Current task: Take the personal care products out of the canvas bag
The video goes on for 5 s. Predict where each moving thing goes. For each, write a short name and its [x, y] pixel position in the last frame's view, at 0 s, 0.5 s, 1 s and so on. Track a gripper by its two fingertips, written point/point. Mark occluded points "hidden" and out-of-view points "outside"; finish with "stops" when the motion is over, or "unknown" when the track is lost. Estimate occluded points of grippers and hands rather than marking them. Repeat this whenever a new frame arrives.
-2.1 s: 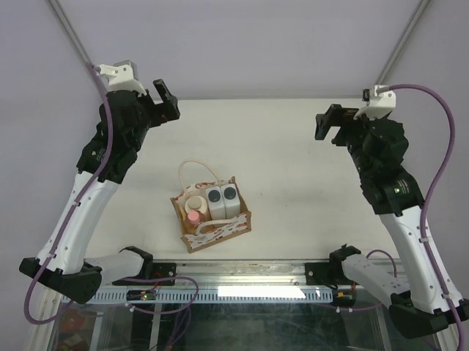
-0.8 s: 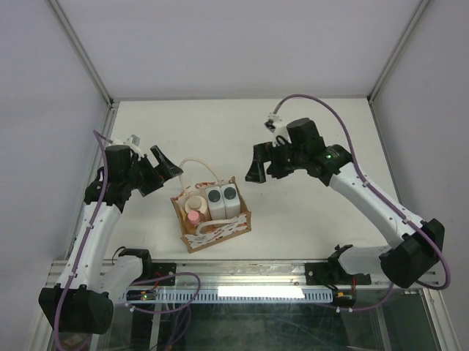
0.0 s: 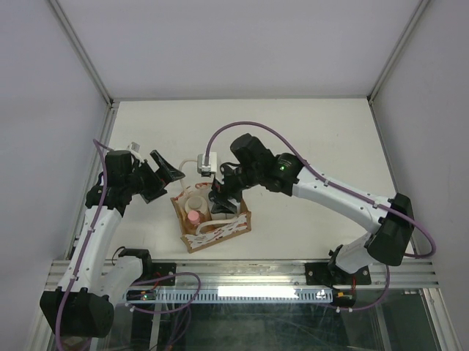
orange bottle with pink cap: [195, 220] [195, 220] [194, 220] [191, 219] hidden hidden [201, 208] [218, 184] [258, 154] [267, 139] [266, 136]
robot's left gripper: [166, 190]/[183, 174] [166, 190]/[183, 174] [164, 197]/[182, 181] [163, 198]/[181, 182] [163, 199]/[181, 182] [163, 199]/[181, 182] [163, 198]/[181, 181] [164, 196]/[182, 179] [164, 193]/[182, 176] [162, 187]/[181, 172] [156, 178]/[178, 166]
robot's right gripper: [211, 212]/[211, 190] [204, 223]/[200, 206] [198, 231]/[193, 213] [193, 232]/[187, 214] [192, 232]/[188, 217] [194, 225]/[194, 210] [188, 203]/[194, 187] [204, 160]/[215, 146] [249, 129]/[263, 121] [260, 124]/[273, 119] [258, 120]/[270, 117]

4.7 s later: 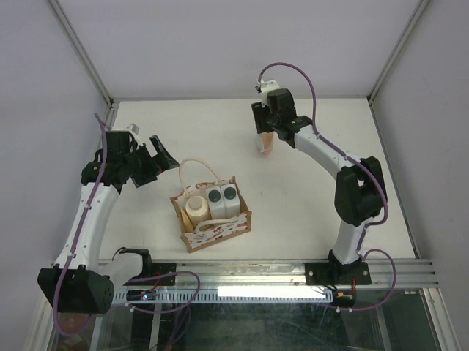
robot's left gripper: [156, 177]/[178, 164] [155, 175]/[177, 164] [155, 173]/[177, 162] [157, 176]/[179, 164] [155, 186]/[176, 173] [138, 191]/[162, 176] [126, 200]/[151, 183] [135, 191]/[159, 176] [135, 185]/[160, 170] stops
robot's right gripper: [258, 122]/[270, 118] [259, 120]/[271, 116] [251, 103]/[276, 99] [226, 151]/[246, 133] [201, 205]/[203, 175] [192, 215]/[189, 187] [195, 215]/[191, 188] [199, 216]/[195, 190] [199, 221]/[194, 195] [198, 218]/[196, 200] [194, 216]/[193, 196]

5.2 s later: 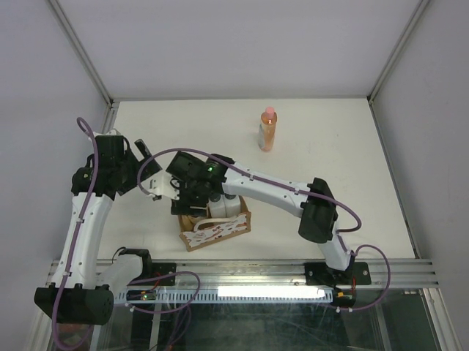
cream round bottle: [196, 211] [192, 206] [218, 165] [262, 149] [284, 143] [287, 134] stops
robot's left gripper: [136, 183]/[160, 168] [138, 184]/[161, 168] [143, 181]/[166, 165] [150, 177]/[172, 161] [153, 178]/[174, 162] [152, 172]/[174, 157] [153, 171]/[175, 157] [152, 170]/[174, 157] [150, 169]/[173, 155] [149, 173]/[171, 159] [153, 186]/[174, 171]
robot's right gripper: [194, 215]/[194, 195] [192, 206]/[195, 186] [217, 159]/[231, 152] [262, 133]/[277, 137] [283, 143]/[301, 145] [280, 127]/[297, 126] [281, 129]/[298, 128] [281, 128]/[298, 128] [278, 127]/[300, 127] [288, 135]/[313, 135] [239, 157]/[262, 151]

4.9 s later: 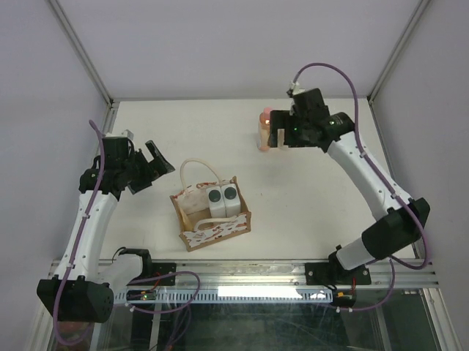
beige squeeze tube: [185, 219] [185, 219] [185, 219] [185, 219] [186, 219] [190, 209] [211, 172] [261, 139] [297, 141] [303, 137] [304, 137]
robot's left gripper: [151, 183]/[173, 168] [148, 192]/[169, 176] [135, 197]/[157, 179] [134, 200]/[157, 182] [134, 200]/[157, 182] [137, 194]/[159, 176] [143, 188]/[164, 171] [153, 187]/[173, 171] [154, 186]/[173, 169] [153, 166]/[174, 151] [154, 162]/[175, 148]
robot's right gripper: [269, 143]/[295, 143] [192, 185]/[208, 177] [181, 214]/[192, 208] [183, 220]/[189, 217] [189, 218]/[191, 217] [192, 208]/[192, 208] [216, 171]/[216, 171] [276, 129]/[276, 129] [302, 143]/[302, 143] [307, 132]/[307, 132] [308, 134]/[308, 134]

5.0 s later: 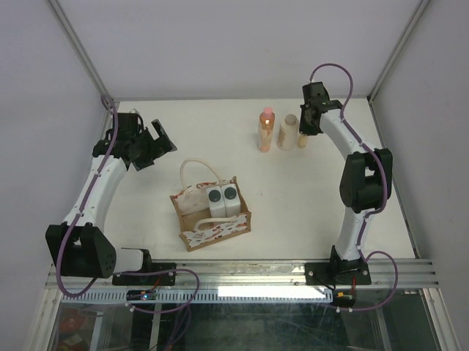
robot's left gripper: [154, 162]/[175, 148] [154, 160]/[176, 147] [154, 159]/[176, 146] [154, 171]/[175, 157] [153, 180]/[173, 165] [153, 184]/[173, 170] [152, 185]/[173, 170] [152, 188]/[173, 173] stops
robot's right gripper: [307, 133]/[308, 133] [305, 132]/[314, 133] [304, 137]/[317, 139] [271, 148]/[288, 147] [211, 186]/[229, 177] [209, 198]/[227, 189] [206, 207]/[224, 200] [207, 205]/[224, 200] [208, 202]/[223, 198] [208, 202]/[221, 198] [208, 198]/[221, 193]

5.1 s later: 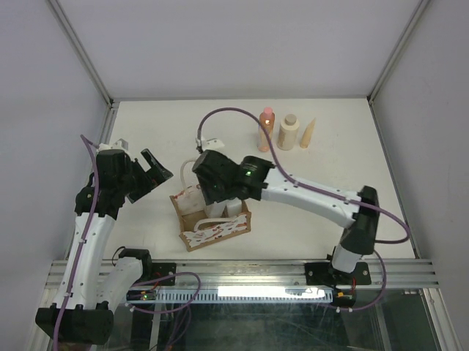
white bottle with dark cap: [215, 202] [239, 162] [268, 149] [278, 166] [271, 160] [271, 157] [272, 156] [272, 155] hidden [272, 155] [272, 155]
robot's left gripper: [150, 189]/[171, 174] [150, 186]/[171, 171] [151, 185]/[172, 170] [152, 184]/[173, 169] [153, 181]/[174, 166] [153, 181]/[173, 165] [152, 180]/[173, 165] [152, 180]/[172, 165] [152, 179]/[173, 164] [152, 180]/[173, 165] [153, 183]/[173, 168]
robot's right gripper: [208, 195]/[221, 190] [240, 151]/[250, 154] [275, 133]/[284, 139] [277, 159]/[289, 163] [266, 150]/[279, 151] [265, 149]/[278, 149] [261, 148]/[282, 147] [279, 155]/[306, 154] [254, 169]/[280, 167] [213, 193]/[238, 184] [218, 205]/[242, 194]

